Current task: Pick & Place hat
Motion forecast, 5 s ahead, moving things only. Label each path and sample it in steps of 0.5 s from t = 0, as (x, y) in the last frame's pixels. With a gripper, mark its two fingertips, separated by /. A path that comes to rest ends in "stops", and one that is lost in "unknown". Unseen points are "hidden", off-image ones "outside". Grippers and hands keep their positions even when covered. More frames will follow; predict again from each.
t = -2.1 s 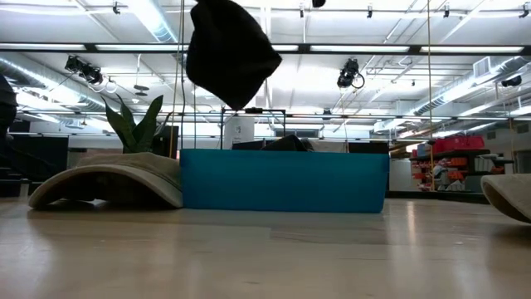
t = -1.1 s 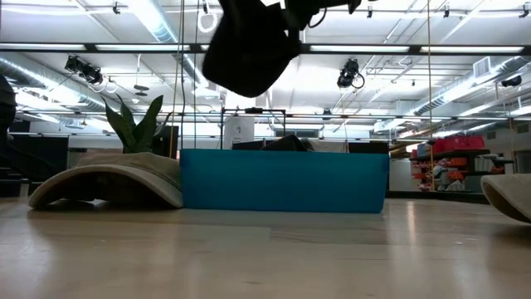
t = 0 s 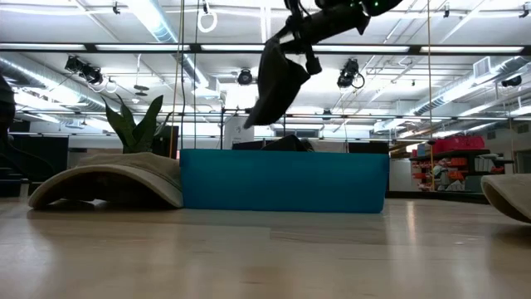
black cap: (277, 81) (277, 108) (275, 134) (274, 154) stops
robot's left gripper: outside outside outside outside outside (205, 26)/(214, 22) (229, 53)/(237, 47) (186, 83)/(191, 82) (160, 141)/(162, 141) (131, 191)/(131, 191) (117, 205)/(116, 206)
robot's right gripper: (264, 45)/(265, 48) (255, 97)/(257, 100) (263, 144)/(264, 146) (286, 163)/(290, 164) (285, 148)/(298, 156) (297, 89)/(314, 105) (329, 68)/(343, 77) (328, 67)/(341, 76) (309, 54)/(320, 65) (293, 69)/(306, 80) (274, 65)/(288, 79)

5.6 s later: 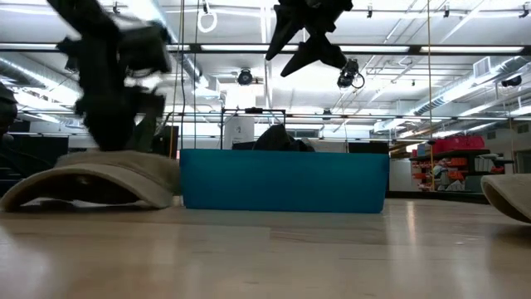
tan baseball cap: (98, 180) (158, 115) (188, 73) (196, 69) (209, 63) (217, 65) (230, 78) (280, 81) (315, 63) (293, 71) (279, 95)
robot's left gripper: (125, 177)/(125, 177) (161, 50)/(161, 50) (166, 16)/(166, 16) (185, 22)/(185, 22) (198, 12)/(198, 12) (200, 10)/(200, 10) (206, 24)/(204, 18) (190, 29)/(192, 22) stops
robot's right gripper: (269, 60)/(283, 75) (256, 39)/(266, 59) outside/(239, 2) outside/(228, 16) outside/(216, 31) outside/(209, 15) (212, 8)/(212, 8) (254, 31)/(254, 31) (294, 28)/(294, 28) (276, 21)/(276, 21) (248, 66)/(248, 66)

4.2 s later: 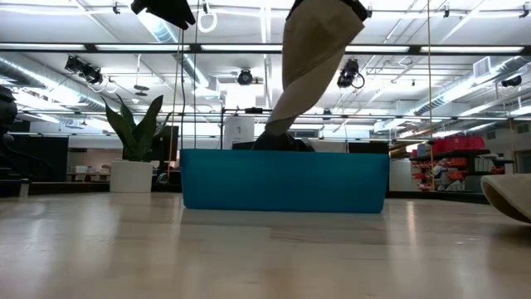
tan baseball cap: (314, 56) (279, 81) (280, 103) (281, 125) (285, 141) (296, 146) (304, 150) stops
robot's right gripper: (288, 22)/(288, 22) (266, 37)/(266, 37) (241, 81)/(241, 81) (260, 105)/(260, 105) (290, 149)/(290, 149) (312, 169)/(313, 169) (328, 171)/(328, 171) (324, 164)/(328, 164) (322, 112)/(356, 123) (448, 53)/(508, 65) outside

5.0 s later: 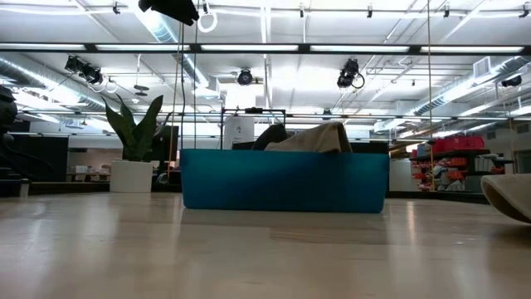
tan baseball cap: (527, 196) (527, 196) (512, 191) (498, 186) (483, 181) (419, 74) (349, 10) (293, 19) (283, 48) (271, 59) (268, 18)
robot's left gripper: (192, 23)/(198, 18) (193, 22)/(198, 17) (197, 19)/(203, 11) outside outside outside outside outside outside outside (211, 6)/outside
robot's right gripper: outside outside outside outside outside outside outside outside (278, 4)/(278, 4) (263, 32)/(263, 32) outside

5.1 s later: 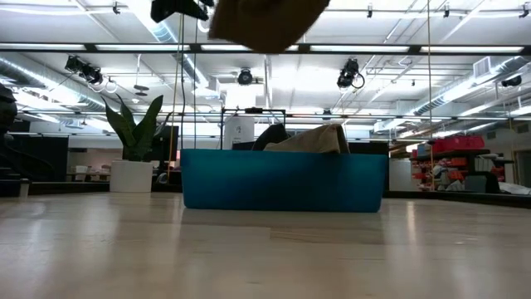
tan baseball cap: (270, 2) (275, 0) hidden hidden hidden (279, 0) (227, 56) (272, 31) (275, 109) (263, 124) (270, 112)
robot's left gripper: (207, 16)/(212, 3) outside outside outside outside outside (207, 17)/(208, 16) outside (234, 63)/(235, 62) (222, 98)/(223, 97) (228, 81)/(228, 79)
robot's right gripper: outside outside outside outside outside outside outside/(356, 30) (400, 26)/(405, 44) (378, 17)/(383, 35) (360, 6)/(365, 27) (356, 7)/(361, 27)

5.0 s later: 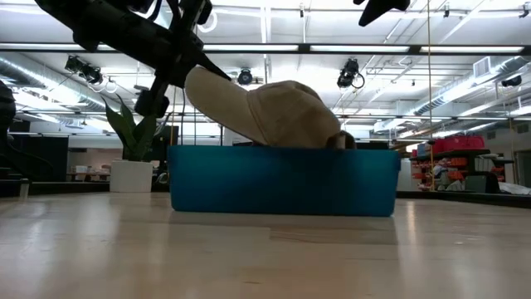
tan baseball cap: (309, 157) hidden hidden hidden (295, 162) hidden hidden hidden hidden hidden hidden
tan baseball cap: (270, 112) (246, 132) (243, 141) (255, 139) (285, 110) (273, 128) (268, 137) (267, 138) stops
blue plastic bin: (283, 180) (283, 181) (283, 181) (287, 181) (302, 180) (308, 181) stops
robot's left gripper: (228, 81)/(228, 79) (213, 113)/(214, 112) (215, 126)/(216, 124) (226, 130)/(227, 129) (250, 73)/(250, 71) (234, 110)/(235, 109) (234, 122)/(235, 121) (223, 135)/(233, 124) (242, 111)/(258, 81) (231, 134)/(251, 112) (235, 119)/(251, 103)
robot's right gripper: (356, 7)/(361, 27) (351, 5)/(356, 25) (343, 9)/(349, 28) (345, 58)/(352, 71) (351, 70)/(357, 81) (337, 62)/(344, 74) (334, 60)/(341, 73) (330, 53)/(336, 69) (335, 53)/(342, 71) (334, 49)/(343, 70) (334, 49)/(343, 70)

